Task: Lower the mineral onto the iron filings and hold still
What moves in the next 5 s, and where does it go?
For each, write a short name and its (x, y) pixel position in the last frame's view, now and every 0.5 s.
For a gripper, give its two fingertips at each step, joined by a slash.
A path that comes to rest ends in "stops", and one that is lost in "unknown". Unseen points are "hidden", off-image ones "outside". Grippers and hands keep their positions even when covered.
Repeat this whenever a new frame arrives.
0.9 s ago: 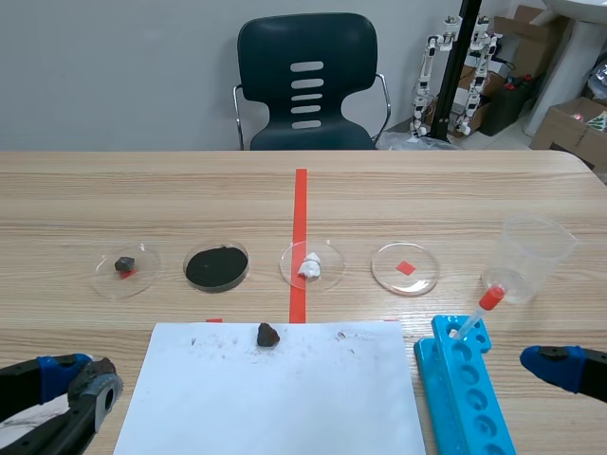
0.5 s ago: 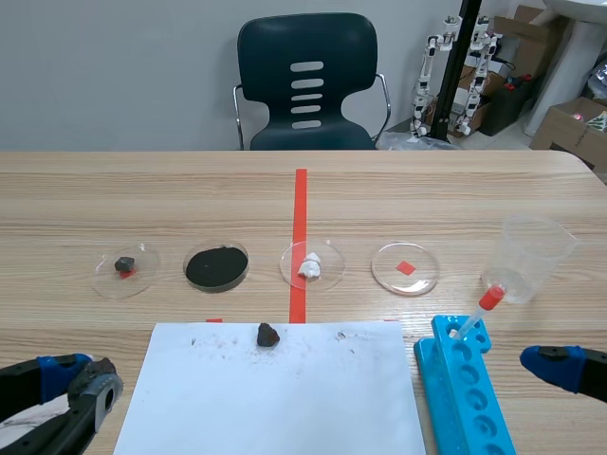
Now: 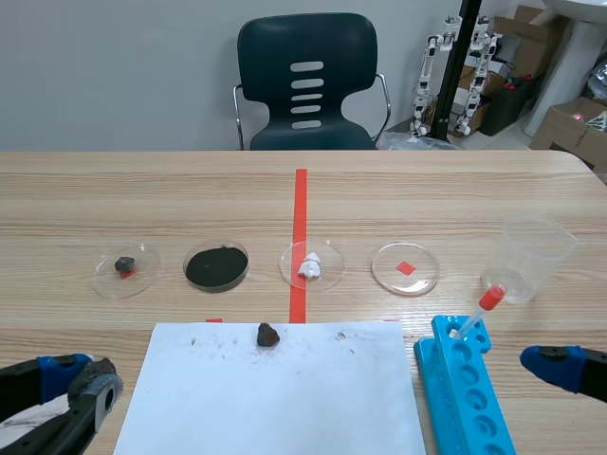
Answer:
dark mineral rock: (95, 375) (104, 371) hidden hidden hidden hidden hidden hidden hidden hidden (170, 304)
robot's left gripper: (70, 360)/(85, 370) (81, 354)/(96, 363) (139, 245)/(151, 246) (182, 244)/(192, 243) (196, 255)/(206, 254) (200, 262)/(210, 261) (200, 262)/(210, 261) (200, 262)/(210, 261) (197, 222)/(207, 222) (166, 195)/(178, 199) (158, 314)/(171, 325)

